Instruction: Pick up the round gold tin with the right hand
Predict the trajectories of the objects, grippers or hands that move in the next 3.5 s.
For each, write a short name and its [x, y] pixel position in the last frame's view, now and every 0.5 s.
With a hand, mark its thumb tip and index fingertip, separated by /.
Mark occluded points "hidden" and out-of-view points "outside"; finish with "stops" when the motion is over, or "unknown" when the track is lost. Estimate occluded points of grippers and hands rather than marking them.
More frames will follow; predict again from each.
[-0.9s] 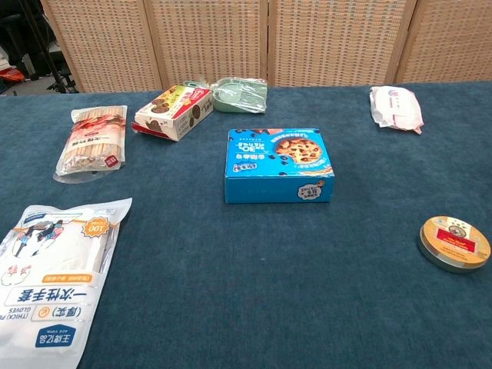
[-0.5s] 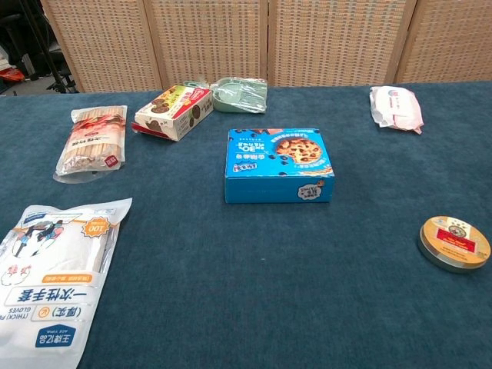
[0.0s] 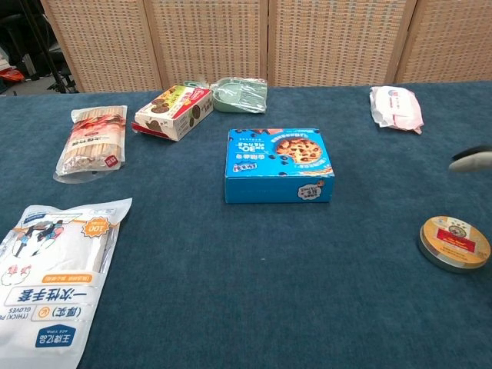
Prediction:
round gold tin: [454, 244] [454, 244] [455, 230] [415, 149] [337, 80] [290, 99] [274, 129] [274, 131]
five-fingered robot hand: [490, 242]/[450, 168] [490, 278]/[411, 208] [471, 262]/[423, 208] [424, 179]/[389, 127] [338, 101]/[329, 61] [289, 113]/[286, 76] [274, 118]/[268, 73] [271, 85]/[263, 33]

